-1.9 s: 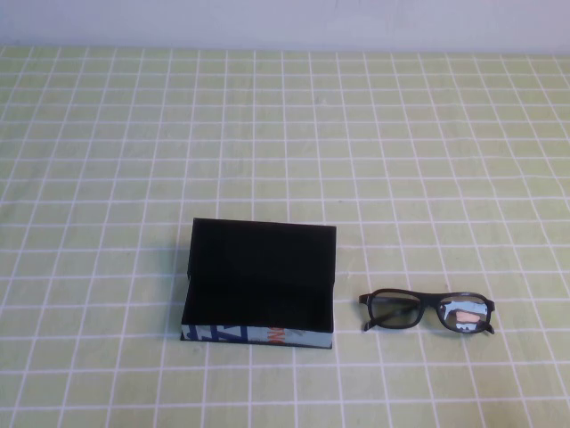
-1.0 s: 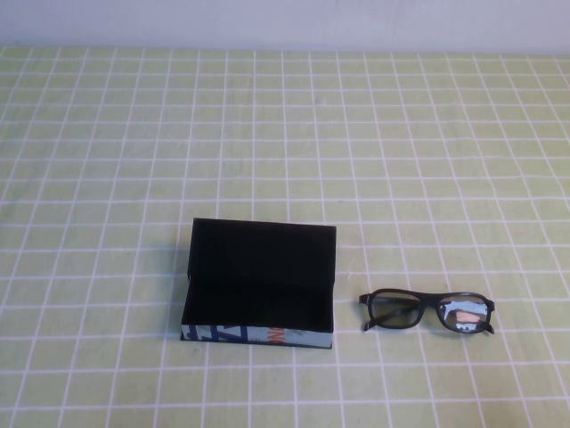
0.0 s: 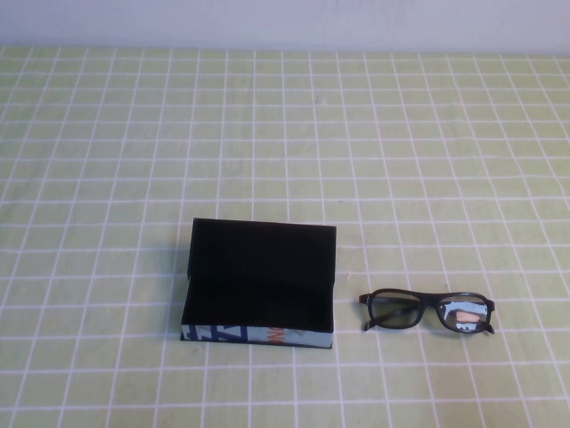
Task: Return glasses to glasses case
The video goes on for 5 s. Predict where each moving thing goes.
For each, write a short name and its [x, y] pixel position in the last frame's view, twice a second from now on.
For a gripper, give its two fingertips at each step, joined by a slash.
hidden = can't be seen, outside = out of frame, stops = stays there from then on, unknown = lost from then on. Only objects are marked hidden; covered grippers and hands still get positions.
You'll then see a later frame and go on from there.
black glasses: [427, 311] [427, 311] [427, 311] [427, 311] [427, 311] [425, 301] [425, 299] [425, 301] [428, 305] [408, 308] [285, 300]
robot's right gripper: outside [542, 402]/[542, 402] [485, 336]/[485, 336] [435, 300]/[435, 280] [435, 306]/[431, 273] [424, 310]/[420, 278] [426, 314]/[422, 284] [429, 317]/[426, 294] [430, 311]/[429, 305] [419, 317]/[419, 313] [278, 301]/[278, 296]

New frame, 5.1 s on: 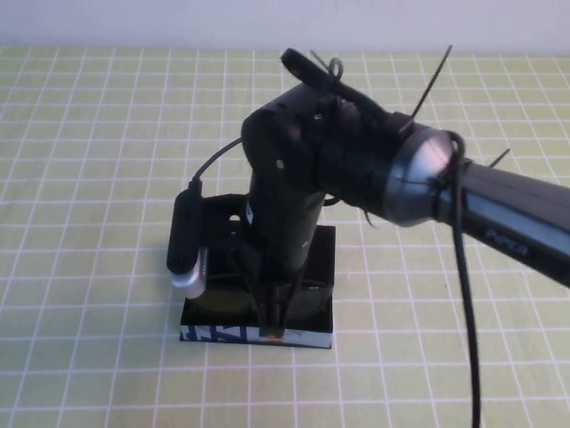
black glasses: [261, 299] [259, 302] [255, 302] [259, 306] [261, 311] stops
robot's right gripper: [264, 302]/[264, 297] [263, 307]/[263, 302] [256, 305]/[256, 301] [265, 313]/[265, 309] [265, 315]/[265, 311] [261, 316]/[261, 312] [262, 316]/[262, 311] [262, 326]/[265, 299] [275, 275]/[279, 252] [315, 222]/[315, 222] [319, 200]/[319, 200]

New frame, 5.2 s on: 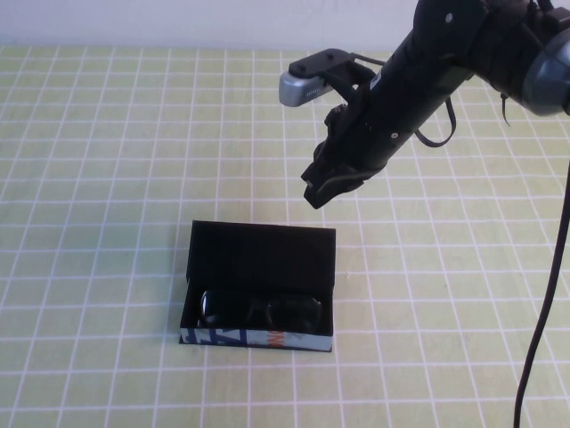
robot's left gripper: outside [43, 336]/[43, 336] [239, 356]/[239, 356] [249, 347]/[249, 347] stops
robot's right gripper: [313, 200]/[313, 200] [310, 202]/[310, 202] [310, 202]/[310, 202] [305, 187]/[305, 187] [290, 202]/[290, 202] [275, 204]/[275, 204] [278, 220]/[278, 220] [269, 209]/[269, 209] [290, 210]/[290, 210] [278, 231]/[278, 231] [268, 234]/[268, 234]

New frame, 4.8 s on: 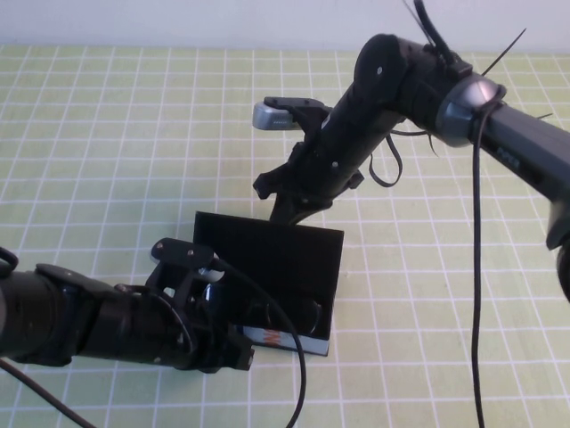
black patterned glasses case: [262, 284] [257, 309] stops
robot's left gripper: [248, 347]/[248, 347] [245, 344]/[245, 344] [212, 354]/[212, 354] [64, 309]/[64, 309] [6, 343]/[6, 343] stops
robot's right gripper: [276, 226]/[276, 226] [271, 280]/[271, 280] [293, 335]/[293, 335] [297, 293]/[297, 293] [390, 283]/[390, 283] [478, 338]/[478, 338] [483, 359]/[483, 359] outside outside stops

